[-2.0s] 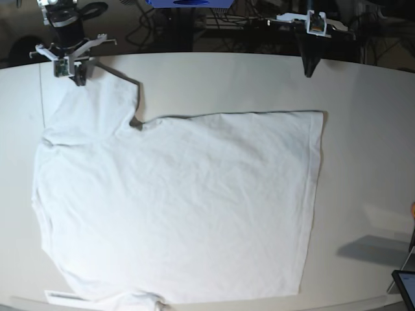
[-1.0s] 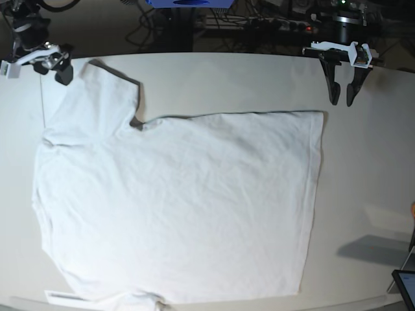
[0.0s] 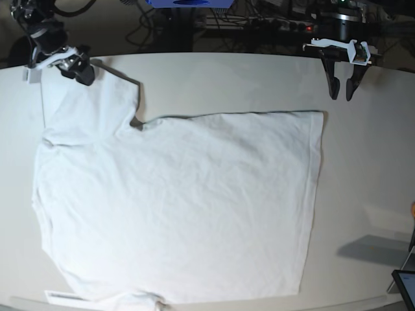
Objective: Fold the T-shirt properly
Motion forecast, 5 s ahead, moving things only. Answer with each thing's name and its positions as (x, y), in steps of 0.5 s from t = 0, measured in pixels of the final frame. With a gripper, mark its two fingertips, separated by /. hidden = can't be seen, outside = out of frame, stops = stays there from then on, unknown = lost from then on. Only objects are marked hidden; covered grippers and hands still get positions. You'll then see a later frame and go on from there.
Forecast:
white T-shirt: (170, 200) (170, 200) (170, 200) (170, 200) (170, 200) (170, 200) (170, 200) (170, 199) (170, 196) (182, 184) (185, 186)
robot's left gripper: (346, 95)/(333, 94) (346, 90)/(334, 90) (322, 88)/(310, 87) (320, 92)/(304, 94) (322, 92)/(307, 96) (332, 100)/(312, 113) (312, 116)/(292, 124) (298, 118)/(294, 120) (299, 114)/(298, 115) (319, 98)/(318, 98) (325, 99)/(324, 100)
robot's right gripper: (93, 81)/(80, 75) (108, 86)/(95, 81) (104, 82)/(101, 81) (101, 80)/(99, 80) (101, 80)/(99, 80) (102, 83)/(101, 82) (102, 83)/(101, 83) (100, 83)/(99, 83) (92, 79)/(91, 79) (82, 81)/(81, 81) (78, 104)/(77, 104)

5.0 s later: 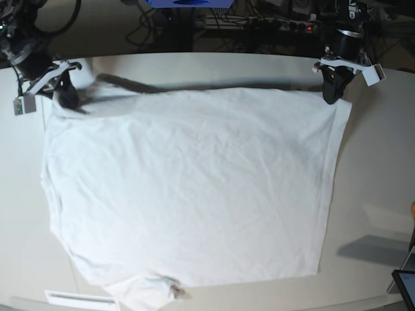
white T-shirt: (185, 186) (185, 201) (185, 207) (186, 209) (186, 211) stops
robot's left gripper: (325, 99)/(324, 100) (333, 129)/(333, 129) (334, 140)/(333, 141) (329, 144)/(328, 145) (334, 159)/(333, 159) (324, 168)/(323, 169) (334, 186)/(321, 201) (340, 176)/(325, 185) (329, 161)/(329, 161) stops
robot's right gripper: (78, 104)/(77, 104) (76, 144)/(74, 144) (78, 160)/(77, 160) (82, 172)/(80, 172) (89, 184)/(87, 183) (90, 193)/(88, 193) (86, 215)/(69, 209) (80, 172)/(62, 173) (60, 144)/(58, 144) (72, 151)/(56, 145) (78, 154)/(64, 147)

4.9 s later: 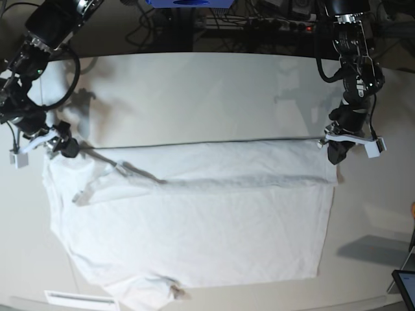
robot's right gripper: (78, 154)/(64, 147) (77, 160)/(65, 154) (78, 160)/(76, 159) (85, 180)/(84, 180) (80, 182)/(75, 178) (68, 193)/(59, 183) (55, 194)/(46, 184) (103, 180)/(91, 173) (122, 179)/(113, 169) (126, 183)/(116, 173) (136, 184)/(135, 183)

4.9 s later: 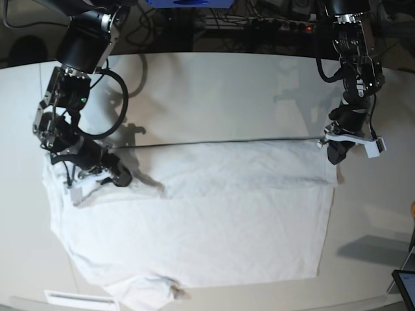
robot's left gripper: (328, 159)/(328, 160) (328, 159)/(328, 159) (329, 157)/(328, 157) (328, 154)/(328, 155) (328, 154)/(328, 155) (331, 158)/(327, 161) (336, 173)/(319, 173) (326, 164)/(309, 166) (322, 166)/(306, 168) (328, 165)/(300, 169) (322, 154)/(298, 157)
robot's right gripper: (130, 182)/(128, 180) (145, 197)/(144, 196) (153, 215)/(151, 214) (169, 211)/(167, 210) (171, 212)/(169, 212) (154, 247)/(140, 246) (114, 182)/(101, 184) (90, 176)/(76, 176) (94, 177)/(80, 177) (94, 182)/(78, 181) (94, 172)/(78, 171)

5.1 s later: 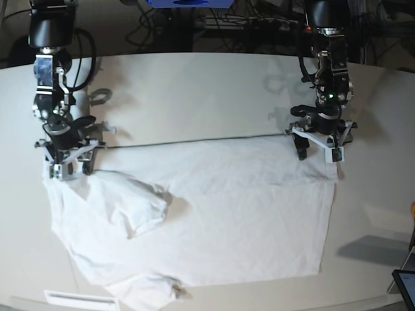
white T-shirt: (188, 212) (190, 209) (190, 209) (190, 209) (190, 209) (190, 206) (189, 203) (186, 202) (186, 192) (182, 176) (182, 169)
robot's left gripper: (322, 150)/(298, 153) (327, 145)/(303, 147) (326, 165)/(301, 167) (326, 144)/(302, 149) (323, 140)/(299, 144) (327, 131)/(303, 135) (333, 139)/(308, 143) (330, 145)/(308, 150) (330, 121)/(306, 125) (329, 106)/(305, 108) (329, 102)/(305, 104)
robot's right gripper: (93, 170)/(78, 169) (91, 152)/(75, 151) (90, 178)/(73, 176) (87, 178)/(71, 175) (87, 165)/(71, 162) (87, 160)/(72, 158) (85, 151)/(69, 148) (85, 147)/(69, 144) (85, 137)/(68, 135) (76, 121)/(60, 118) (81, 107)/(64, 104)

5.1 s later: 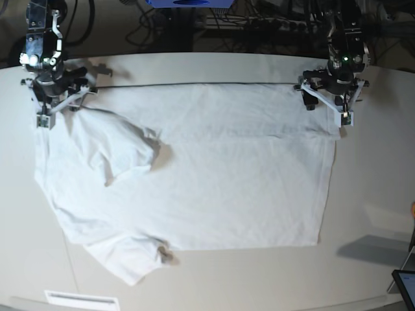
robot's left gripper: (329, 99)/(305, 101) (329, 96)/(304, 97) (331, 99)/(306, 99) (337, 119)/(311, 121) (358, 155)/(333, 160) (366, 175)/(343, 178) (374, 178)/(352, 182) (331, 155)/(316, 156) (308, 129)/(308, 129) (300, 117)/(300, 117) (286, 117)/(286, 117)
robot's right gripper: (81, 107)/(64, 104) (82, 97)/(65, 94) (80, 100)/(64, 96) (71, 118)/(54, 114) (62, 185)/(45, 182) (64, 225)/(50, 223) (63, 231)/(48, 224) (63, 185)/(51, 184) (77, 147)/(76, 147) (66, 133)/(65, 132) (59, 120)/(58, 120)

